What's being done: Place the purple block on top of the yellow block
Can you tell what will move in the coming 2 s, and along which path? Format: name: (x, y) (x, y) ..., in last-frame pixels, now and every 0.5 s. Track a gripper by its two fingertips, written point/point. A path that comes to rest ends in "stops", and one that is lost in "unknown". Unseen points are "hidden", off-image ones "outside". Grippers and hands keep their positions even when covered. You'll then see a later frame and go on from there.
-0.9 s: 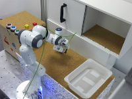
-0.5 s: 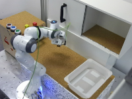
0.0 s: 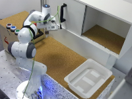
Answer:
gripper: (49, 29)/(46, 30) (40, 22)/(37, 23) (31, 18)/(28, 19) (25, 18)/(23, 19) (24, 19)/(22, 20)

